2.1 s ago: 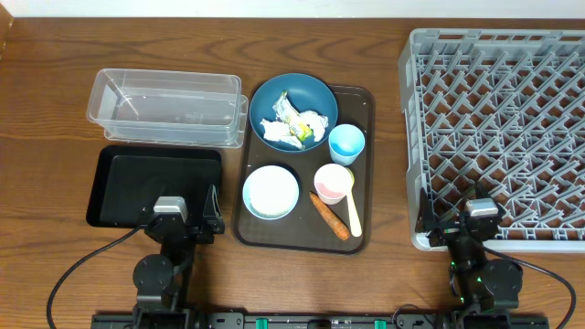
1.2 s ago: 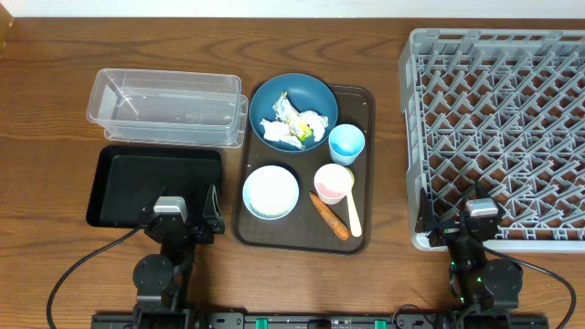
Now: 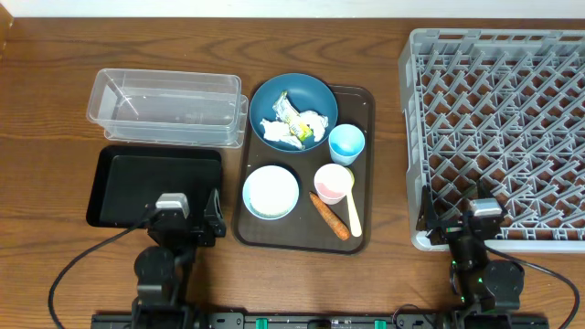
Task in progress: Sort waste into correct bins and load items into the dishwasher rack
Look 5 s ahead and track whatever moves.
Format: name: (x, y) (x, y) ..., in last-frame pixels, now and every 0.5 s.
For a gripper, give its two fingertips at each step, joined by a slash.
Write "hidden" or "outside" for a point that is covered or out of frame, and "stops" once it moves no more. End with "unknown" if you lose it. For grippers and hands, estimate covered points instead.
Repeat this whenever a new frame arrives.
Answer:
crumpled white napkin: (277, 132) (277, 132) (277, 132) (277, 132) (277, 132) hidden hidden hidden hidden (250, 94) hidden
robot's left gripper: (172, 191)/(215, 191) (172, 161)/(217, 161) (177, 165)/(221, 162) (196, 119)/(238, 118) (261, 114)/(298, 120) (268, 128)/(301, 134) (273, 136)/(299, 140) (286, 134)/(287, 134) (283, 115)/(284, 115) (200, 90)/(201, 90) (194, 86)/(216, 84)
robot's right gripper: (424, 187)/(476, 182) (429, 160)/(481, 156) (422, 135)/(472, 131) (421, 135)/(469, 131) stops

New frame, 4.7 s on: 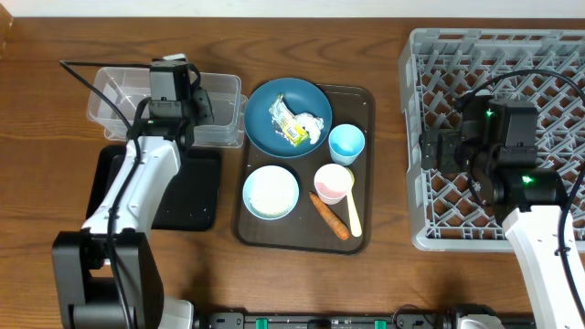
yellow-green snack wrapper: (288, 121) (288, 121) (288, 121) (288, 121) (288, 121) (288, 121) (289, 120) (292, 124) (290, 131) (252, 124) (200, 107)
crumpled white napkin: (309, 126) (309, 126) (309, 126) (309, 126) (309, 126) (309, 126) (309, 125) (309, 124) (308, 127) (303, 130) (295, 132)
robot's left gripper: (181, 99)/(201, 96) (203, 89)/(226, 88) (207, 95)/(224, 94) (197, 98)/(216, 93) (226, 94)/(247, 91) (259, 106)/(283, 107) (263, 117)/(286, 114) (270, 119)/(293, 114) (285, 120)/(286, 120) (254, 88)/(256, 87) (172, 95)/(188, 89)

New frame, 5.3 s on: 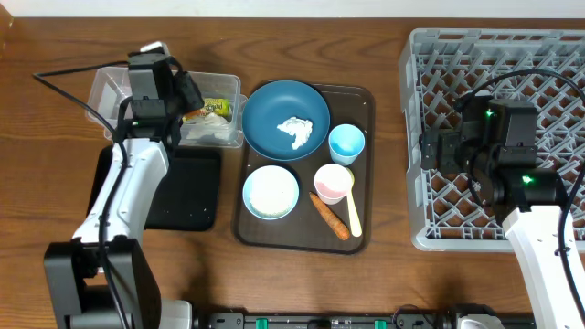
crumpled white napkin: (295, 132) (295, 132) (295, 132) (295, 133) (297, 135) (298, 135) (297, 135) (296, 135) (271, 130) (229, 122) (186, 114)
robot's left gripper: (176, 84)/(193, 78) (247, 95)/(267, 94) (281, 115)/(299, 116) (290, 120)/(292, 121) (282, 124)/(298, 125) (280, 135)/(296, 136) (285, 127)/(297, 127) (291, 127)/(292, 127) (279, 113)/(280, 113) (197, 84)/(198, 84) (177, 93)/(192, 89)

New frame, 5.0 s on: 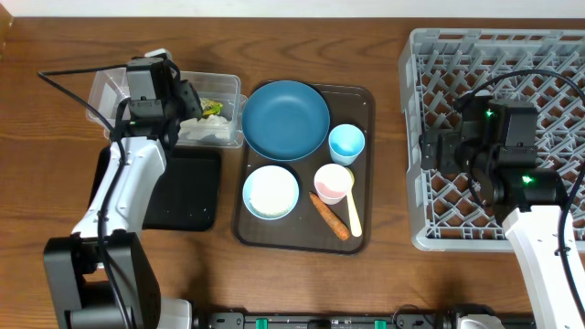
light blue cup: (346, 144) (346, 144) (346, 144) (346, 144) (346, 144) (346, 144) (347, 147) (326, 112) (318, 80) (340, 91) (359, 98)
robot's left gripper: (177, 93)/(192, 89) (253, 92)/(273, 95) (300, 99)/(328, 107) (316, 121)/(347, 132) (318, 133)/(343, 142) (328, 137)/(337, 140) (334, 139)/(335, 139) (304, 103)/(305, 103) (298, 80)/(299, 80) (324, 93)/(324, 92) (340, 96)/(340, 96)
robot's right gripper: (420, 139)/(469, 136) (420, 136)/(469, 133) (420, 138)/(468, 135) (419, 138)/(467, 135) (419, 139)/(467, 136) (419, 142)/(467, 139) (419, 142)/(467, 139) (422, 107)/(472, 105) (365, 122)/(387, 97) (361, 132)/(368, 94) (357, 127)/(365, 84)

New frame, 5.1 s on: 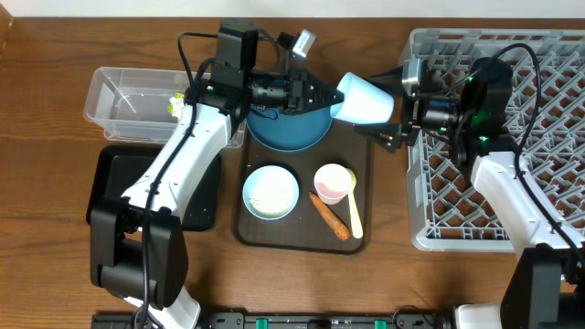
light blue cup: (363, 100) (364, 96) (360, 90) (358, 89) (360, 89) (361, 89) (360, 91) (440, 101) (520, 111) (569, 117) hidden
robot's left gripper: (342, 97)/(343, 97) (342, 96)/(343, 96) (338, 87)/(338, 87) (338, 87)/(338, 87) (339, 88)/(339, 88) (340, 89)/(341, 88) (316, 109)/(321, 107) (254, 110)/(261, 109) (241, 109)/(246, 108) stops
robot's right gripper: (355, 126)/(363, 83) (356, 124)/(362, 81) (361, 121)/(368, 79) (362, 117)/(369, 78) (362, 114)/(368, 78) (363, 110)/(368, 82) (362, 106)/(371, 91) (383, 107)/(401, 101) (482, 94)/(511, 98) outside outside

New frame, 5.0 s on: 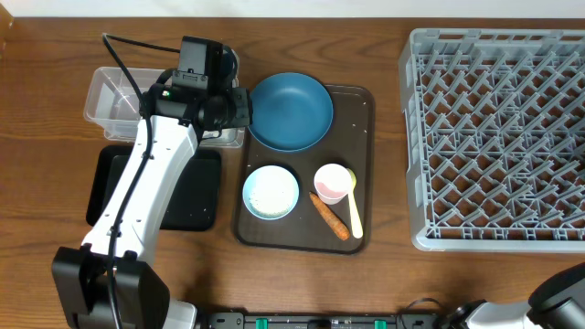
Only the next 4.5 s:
pink cup: (333, 184) (333, 184) (333, 184) (333, 184) (333, 184) (333, 184) (333, 184) (332, 184) (330, 182) (301, 123)
robot's left gripper: (241, 109)/(246, 109) (241, 109)/(246, 109) (241, 111)/(246, 111) (238, 113)/(254, 112) (282, 139)/(298, 142) (307, 164)/(323, 169) (310, 172)/(325, 176) (309, 179)/(322, 183) (316, 179)/(317, 179) (284, 129)/(285, 129)
robot's right gripper: outside outside outside (507, 112)/(535, 130) (405, 118)/(440, 114) (397, 122)/(435, 115) (398, 121)/(436, 114) (398, 121)/(436, 114) (398, 121)/(436, 114) (399, 103)/(437, 98)

